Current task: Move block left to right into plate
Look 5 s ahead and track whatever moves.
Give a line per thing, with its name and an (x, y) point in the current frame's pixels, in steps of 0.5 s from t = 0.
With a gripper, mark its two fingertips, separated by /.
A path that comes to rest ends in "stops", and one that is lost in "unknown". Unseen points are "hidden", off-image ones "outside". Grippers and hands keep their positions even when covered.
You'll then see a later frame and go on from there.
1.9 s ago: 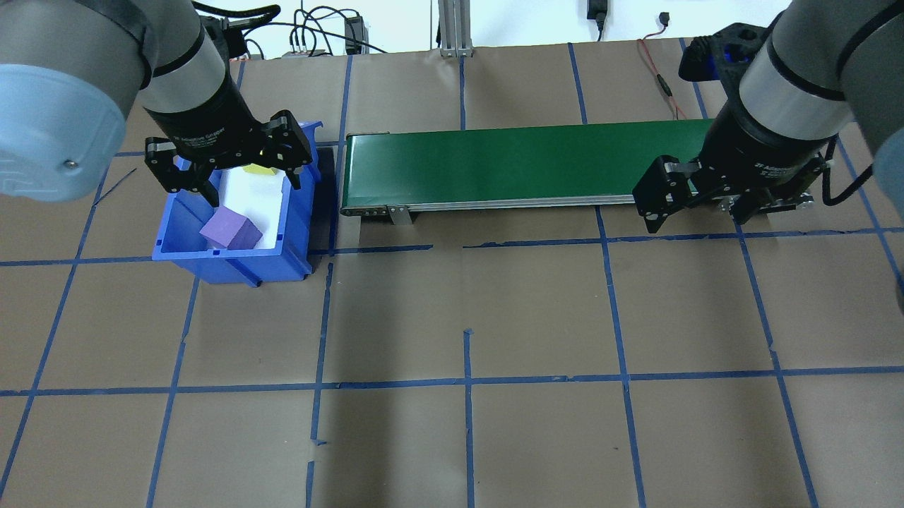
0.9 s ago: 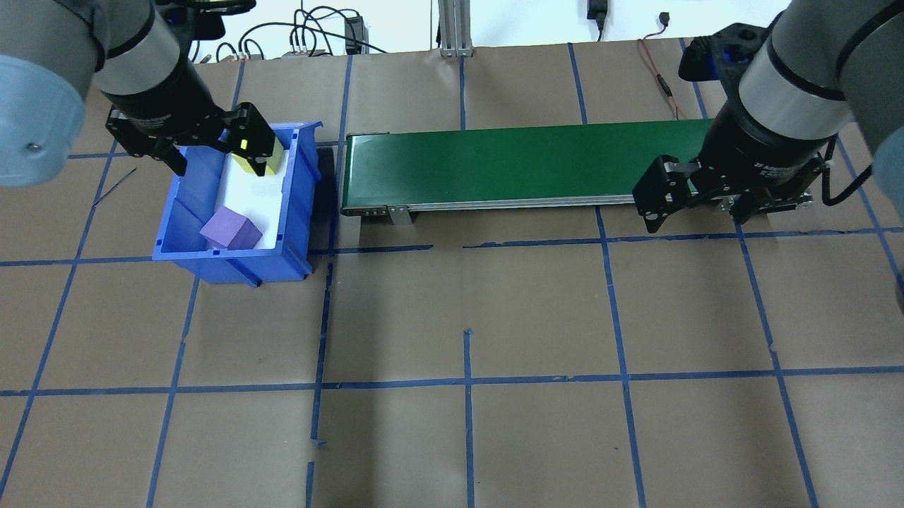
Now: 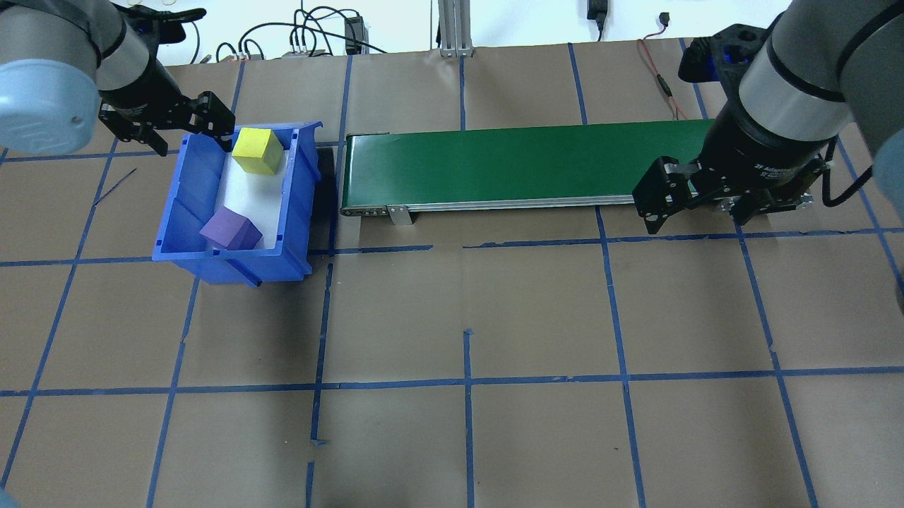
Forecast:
yellow block: (257, 151) (257, 151) (257, 151) (257, 151) (257, 152) (255, 145) (243, 120) (289, 112) (335, 132) (363, 150) (386, 156)
robot's left gripper: (165, 150)/(225, 146) (207, 150)/(259, 145) (225, 157)/(273, 154) (230, 154)/(276, 156) (238, 151)/(275, 156) (251, 154)/(266, 156) (226, 119)/(243, 122) (273, 108)/(292, 109) (330, 138)/(348, 138) (340, 149)/(388, 151) (340, 144)/(390, 146)

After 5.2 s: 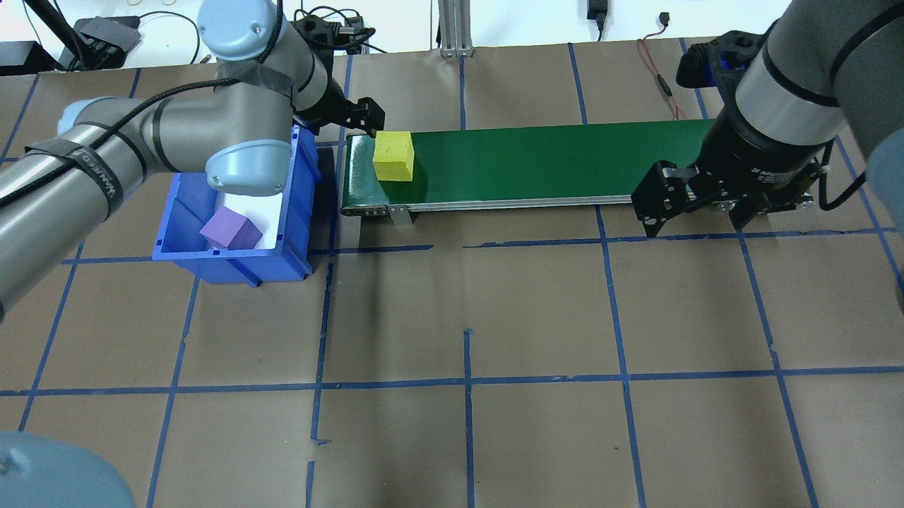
yellow block: (394, 155) (412, 155) (430, 155) (449, 153) (468, 152) (486, 152) (507, 151) (525, 151) (544, 150) (562, 149) (581, 148)
purple block: (230, 230) (230, 230) (230, 230) (230, 230) (230, 230) (230, 230) (230, 230) (230, 230) (232, 231) (228, 196) (263, 162)
robot's left gripper: (316, 128)/(369, 130) (224, 111)/(280, 115) (217, 150)/(269, 161) (214, 174)/(262, 191) (202, 185)/(249, 202) (207, 195)/(253, 212) (211, 204)/(256, 221) (221, 217)/(258, 232) (233, 223)/(250, 231) (225, 199)/(243, 206) (231, 119)/(253, 124)
robot's right gripper: (651, 229)/(731, 222) (651, 229)/(731, 222) (651, 229)/(731, 222) (651, 229)/(731, 222) (651, 230)/(731, 223) (650, 233)/(730, 226) (653, 223)/(733, 218) (713, 163)/(787, 168) (733, 151)/(798, 158) (707, 148)/(765, 154) (685, 155)/(738, 164)

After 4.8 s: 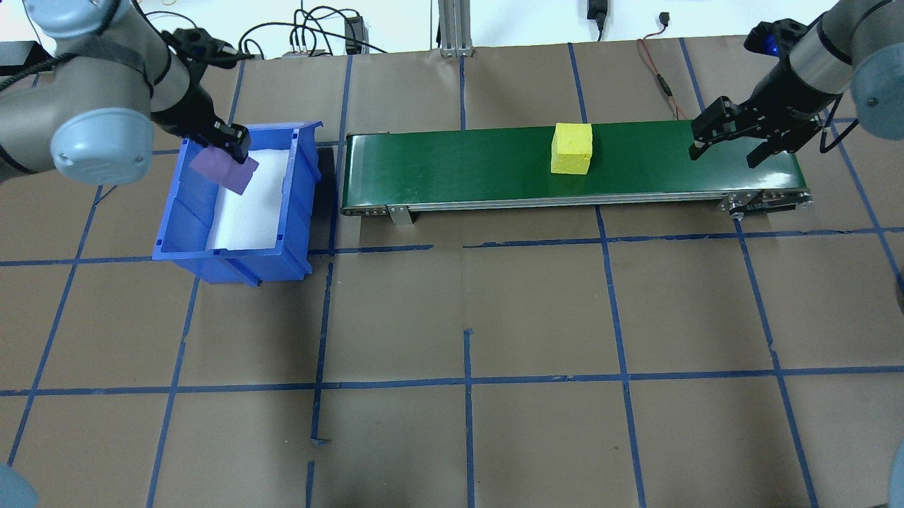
yellow block: (572, 148) (591, 147) (609, 147) (628, 147) (646, 146) (666, 145) (680, 144) (684, 141) (694, 136) (757, 134) (883, 192)
purple block: (225, 167) (306, 158) (372, 153) (394, 161) (409, 161) (426, 160) (444, 159) (462, 158) (480, 157) (500, 157) (519, 155)
robot's left gripper: (220, 154)/(241, 161) (276, 112)/(298, 115) (371, 142)/(394, 144) (368, 142)/(415, 150) (353, 135)/(403, 143) (270, 139)/(325, 144) (177, 161)/(245, 167) (147, 178)/(222, 182) (148, 182)/(223, 185) (147, 179)/(223, 182) (171, 183)/(243, 184)
robot's right gripper: (694, 155)/(749, 163) (683, 155)/(735, 164) (684, 145)/(736, 153) (677, 131)/(726, 138) (664, 133)/(710, 140) (658, 139)/(703, 147) (659, 135)/(703, 143) (664, 136)/(694, 140) (683, 143)/(687, 144) (754, 132)/(759, 133) (889, 192)/(895, 193)

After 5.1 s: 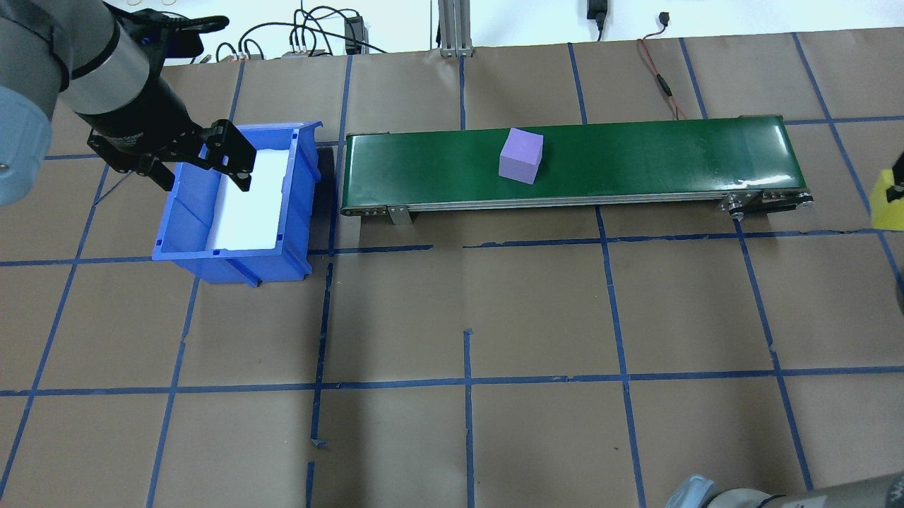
purple block: (521, 155) (540, 154) (559, 154) (579, 153) (598, 152) (618, 151) (637, 150) (657, 149) (676, 148) (697, 148) (713, 147)
robot's left gripper: (172, 184)/(244, 185) (193, 188)/(263, 189) (232, 192)/(302, 192) (241, 190)/(310, 190) (240, 178)/(310, 179) stops
robot's right gripper: (903, 201)/outside outside outside outside outside outside (832, 175)/(885, 199) (757, 132)/(807, 158) (720, 123)/(765, 152) (715, 121)/(758, 152) (709, 122)/(739, 147)

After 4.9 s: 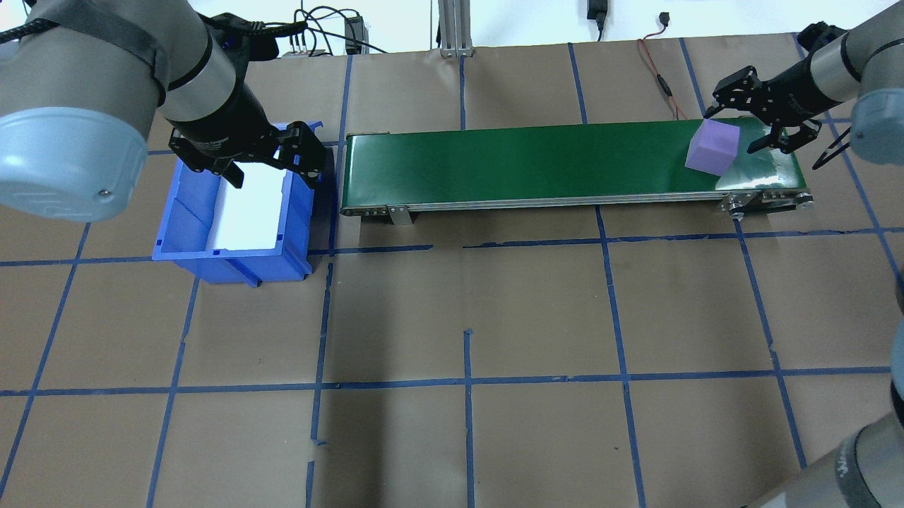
purple block: (712, 147) (718, 146) (740, 138) (768, 144) (844, 161) hidden hidden hidden hidden hidden hidden
robot's right gripper: (710, 120)/(743, 147) (716, 138)/(727, 146) (743, 130)/(752, 134) (775, 136)/(779, 137) (852, 154)/(855, 154) outside outside outside outside (769, 183)/(847, 195) (656, 163)/(742, 176)

